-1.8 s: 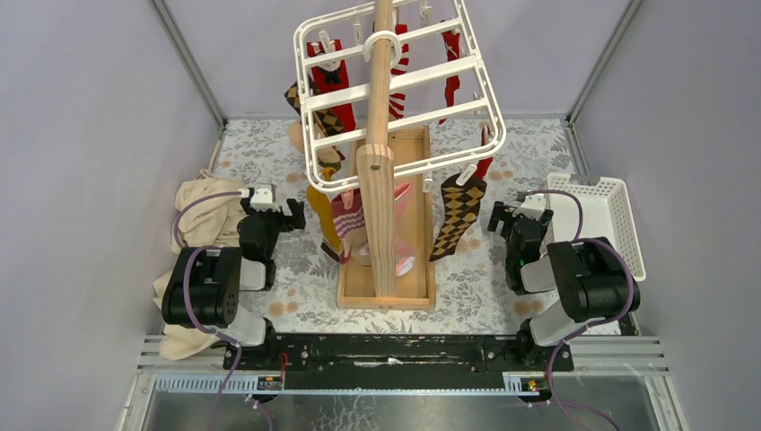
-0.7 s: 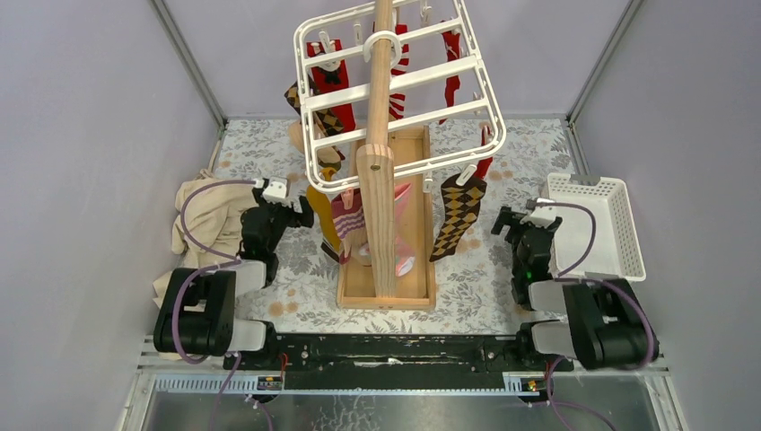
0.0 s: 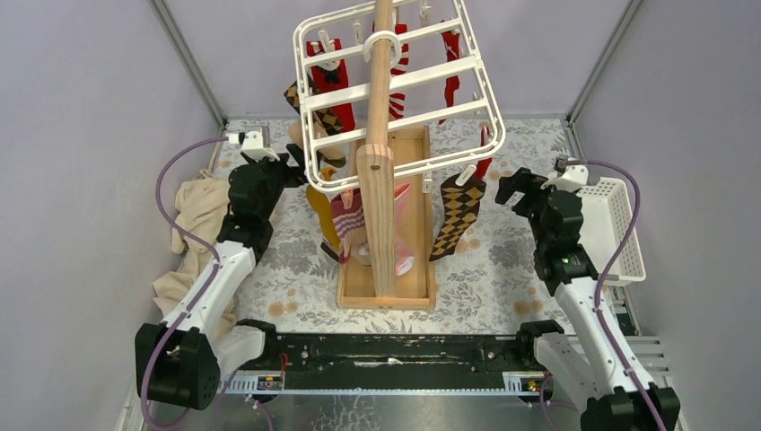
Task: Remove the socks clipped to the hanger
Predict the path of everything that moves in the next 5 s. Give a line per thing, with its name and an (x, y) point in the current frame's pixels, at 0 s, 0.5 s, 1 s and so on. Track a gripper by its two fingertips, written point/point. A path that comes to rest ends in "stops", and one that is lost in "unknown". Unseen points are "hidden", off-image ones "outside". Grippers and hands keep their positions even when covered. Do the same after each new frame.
wooden stand: (385, 179) (385, 179) (385, 179) (385, 179) (385, 179) (385, 177) (385, 174) (393, 174) (399, 175) stops
white clip hanger: (395, 88) (395, 88) (395, 88) (395, 88) (395, 88) (399, 83) (406, 75) (425, 78) (436, 86) (438, 92) (438, 92)
red snowflake Santa sock: (484, 157) (484, 157) (476, 155) (468, 158) (461, 162) (459, 163) (462, 161) (475, 171) (474, 191) (461, 217) (461, 228)
brown argyle sock: (458, 214) (458, 214) (454, 214) (451, 216) (448, 218) (448, 219) (450, 219) (454, 227) (444, 231) (421, 233) (417, 234)
pink patterned sock: (398, 231) (398, 231) (398, 231) (398, 231) (398, 231) (398, 227) (397, 221) (396, 216) (382, 213) (364, 210) (361, 208)
robot's left gripper: (288, 152)/(318, 150) (299, 199)/(324, 188) (317, 223)/(338, 212) (333, 237)/(356, 229) (335, 238)/(360, 230) (345, 228)/(350, 226) (349, 209)/(355, 208) (361, 195)/(368, 195) (329, 189)/(356, 181) (310, 200)/(336, 189) (306, 213)/(322, 207)
robot's right gripper: (503, 179)/(536, 188) (479, 217)/(504, 225) (438, 223)/(459, 227) (411, 213)/(433, 214) (423, 214)/(431, 214) (423, 213)/(431, 214) (431, 209)/(438, 210) (445, 211)/(452, 214) (449, 222)/(457, 225) (434, 224)/(462, 235) (430, 252)/(457, 256)

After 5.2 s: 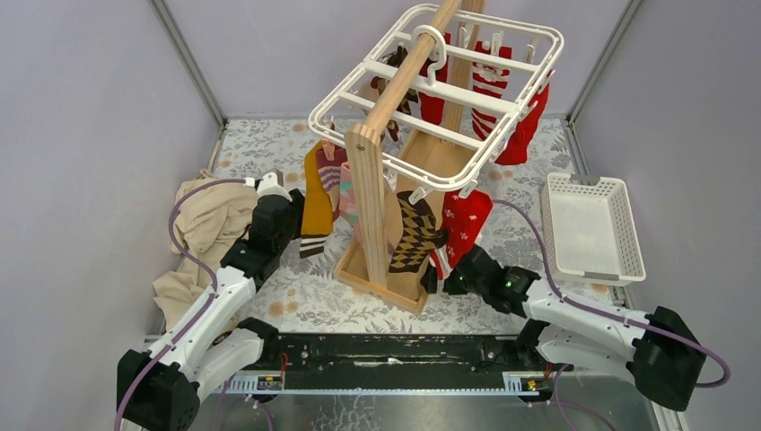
wooden stand: (402, 176) (401, 170) (400, 163) (401, 153) (403, 140) (405, 127) (405, 124) (405, 124) (405, 122) (404, 115) (407, 108)
white clip hanger: (436, 94) (436, 92) (433, 93) (436, 84) (428, 62) (420, 41) (422, 37) (426, 44) (423, 46) (414, 41) (407, 35)
red snowflake Santa sock: (461, 232) (447, 244) (451, 230) (436, 217) (407, 181) (378, 145) (390, 146) (419, 158) (451, 170) (476, 168) (467, 155)
brown argyle sock: (416, 233) (409, 240) (396, 229) (376, 212) (355, 177) (334, 142) (334, 137) (359, 148) (394, 169) (403, 159) (396, 149)
pink patterned sock: (358, 207) (363, 202) (361, 194) (350, 178) (351, 152) (352, 125) (351, 123) (350, 124) (348, 141) (356, 142) (351, 136)
robot's left gripper: (306, 214)/(320, 209) (306, 215)/(320, 210) (305, 224)/(320, 218) (301, 224)/(317, 218) (298, 223)/(314, 217) (288, 226)/(317, 214) (301, 230)/(326, 216) (333, 238)/(350, 232) (349, 236)/(365, 230) (340, 224)/(355, 218) (321, 207)/(335, 198)
robot's right gripper: (422, 281)/(450, 280) (394, 324)/(415, 308) (371, 274)/(390, 263) (356, 257)/(364, 252) (336, 209)/(345, 205) (318, 181)/(341, 173) (345, 213)/(370, 201) (389, 244)/(412, 234) (403, 273)/(430, 262) (430, 270)/(460, 264) (471, 247)/(505, 253)

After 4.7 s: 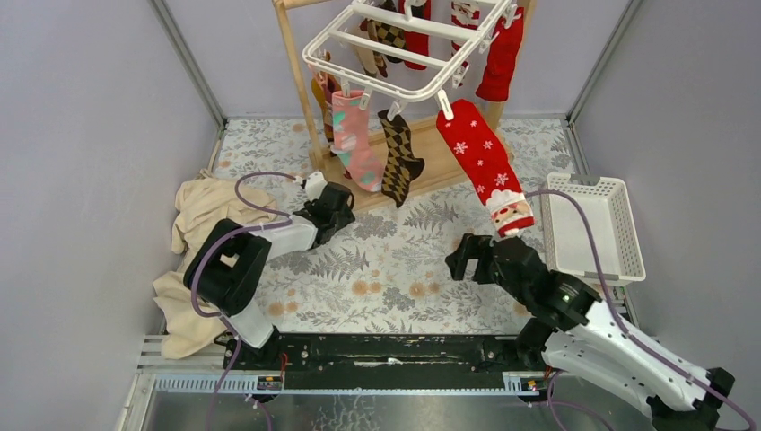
white plastic basket: (593, 229) (593, 229) (593, 229) (593, 229) (588, 230) (554, 237) (483, 251) (424, 262) (398, 265) stops
red snowflake Santa sock: (484, 167) (452, 145) (429, 132) (424, 132) (425, 135) (420, 134) (419, 132) (420, 133) (425, 139) (420, 129) (422, 132)
brown argyle sock: (401, 156) (392, 143) stops
pink patterned sock: (356, 142) (347, 131) stops
robot's left gripper: (330, 218)/(344, 210) (321, 198)/(335, 189) (302, 194)/(316, 184) (301, 195)/(325, 179) (331, 207)/(359, 196) (316, 214)/(346, 204) (313, 219)/(344, 210) (310, 216)/(342, 208) (310, 221)/(342, 214) (318, 225)/(350, 221) (318, 231)/(350, 227)
robot's right gripper: (448, 258)/(480, 257) (479, 241)/(514, 250) (495, 213)/(530, 228) (525, 216)/(555, 233) (534, 223)/(559, 237) (529, 231)/(529, 231) (457, 258)/(457, 258) (396, 304)/(396, 304) (394, 280)/(420, 259) (445, 280)/(474, 280) (462, 272)/(470, 273)

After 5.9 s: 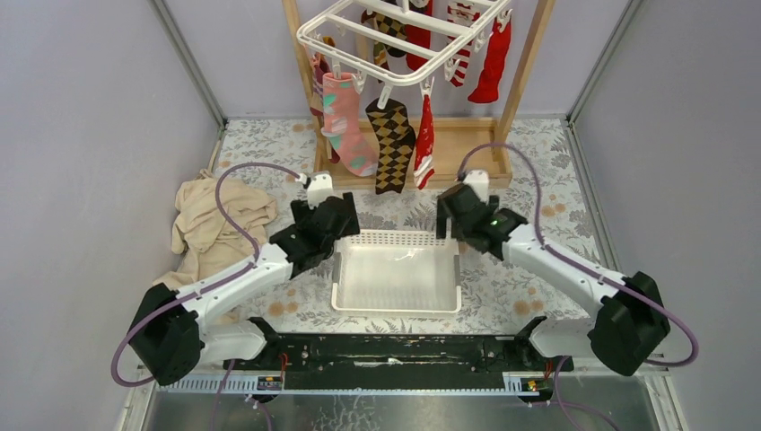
wooden stand: (414, 102) (414, 102) (414, 102) (413, 105) (410, 112) (407, 126) stops
white clip hanger: (405, 30) (405, 30) (405, 30) (405, 33) (404, 45) (401, 66) stops
red snowflake Santa sock: (424, 138) (422, 139) (421, 138) (421, 138) (416, 151) (395, 181) (393, 181) (397, 184) (400, 182) (404, 174) (408, 172)
brown argyle sock: (392, 144) (391, 145) (389, 145) (387, 147) (381, 157) (359, 187) (358, 188) (364, 185) (364, 184) (366, 181) (370, 179)
pink patterned sock: (346, 126) (346, 126) (346, 126) (346, 129) (340, 139) (325, 152) (326, 155) stops
robot's left gripper: (315, 220)/(348, 214) (283, 178)/(311, 164) (290, 167)/(310, 159) (299, 166)/(312, 161) (300, 184)/(311, 180) (295, 207)/(307, 202) (284, 212)/(313, 199) (306, 208)/(336, 197) (336, 221)/(369, 218) (352, 211)/(386, 209) (378, 202)/(411, 204)
robot's right gripper: (446, 226)/(480, 226) (496, 174)/(525, 184) (491, 150)/(515, 157) (490, 173)/(510, 179) (495, 186)/(508, 190) (496, 206)/(510, 211) (497, 204)/(523, 213) (469, 207)/(494, 210) (443, 229)/(463, 224) (423, 217)/(445, 210) (424, 192)/(447, 186)

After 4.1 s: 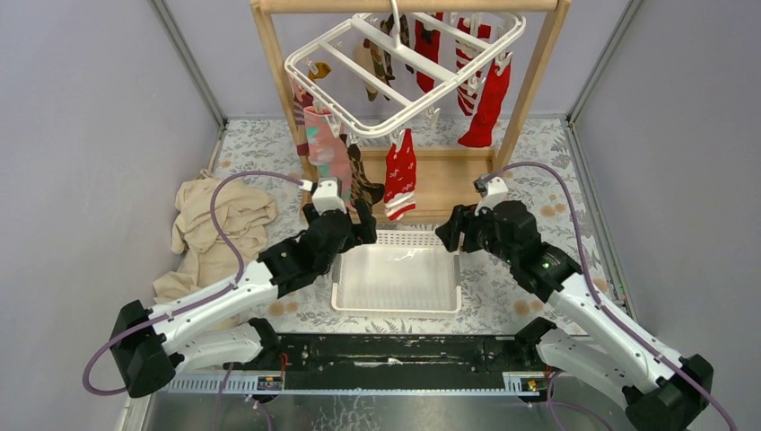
red snowflake Santa sock: (401, 176) (405, 174) (409, 172) (413, 171) (413, 174) (414, 178) (408, 179) (400, 179) (393, 179) (392, 184) (393, 190)
robot's left gripper: (340, 221)/(374, 218) (355, 206)/(389, 204) (384, 201)/(417, 203) (384, 196)/(416, 200) (372, 198)/(406, 202) (365, 208)/(395, 218) (383, 215)/(409, 232) (405, 233)/(407, 234) (381, 212)/(382, 213) (385, 223)/(386, 224) (385, 229)/(386, 229)
robot's right gripper: (437, 230)/(457, 225) (422, 208)/(444, 201) (426, 192)/(449, 185) (419, 195)/(442, 183) (409, 196)/(411, 195) (417, 196)/(417, 196) (409, 221)/(409, 221) (407, 223)/(409, 219) (403, 213)/(419, 191) (396, 170)/(410, 148) (402, 137)/(411, 120)

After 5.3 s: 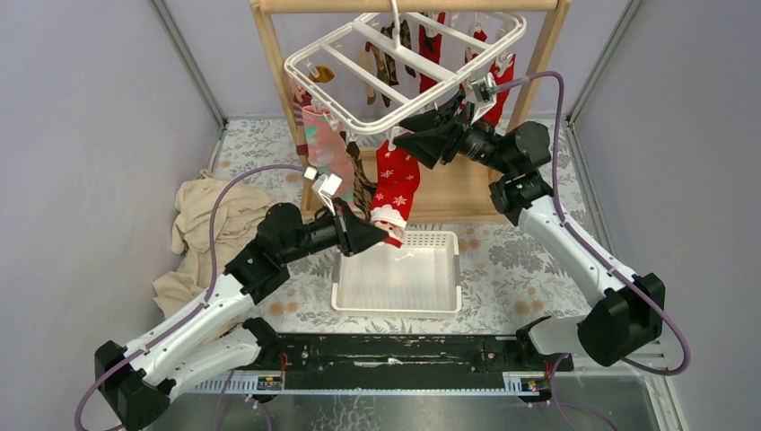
red snowflake Santa sock: (395, 193) (394, 193) (394, 194) (397, 195) (399, 197) (402, 205) (399, 224) (386, 250) (377, 263) stops
robot's left gripper: (388, 231)/(389, 232) (390, 233)/(391, 234) (394, 234)/(394, 235) (395, 236)/(396, 236) (396, 239)/(396, 239) (397, 241)/(397, 242) (393, 246)/(394, 246) (384, 262)/(386, 262) (368, 258)/(391, 261) (363, 253)/(387, 256) (357, 238)/(380, 242)
robot's right gripper: (394, 138)/(400, 121) (391, 136)/(394, 119) (392, 134)/(393, 117) (389, 151)/(395, 134) (379, 144)/(389, 128) (379, 128)/(386, 118) (375, 135)/(386, 120) (379, 170)/(394, 155) (380, 180)/(399, 165) (375, 185)/(375, 185) (380, 198)/(380, 198)

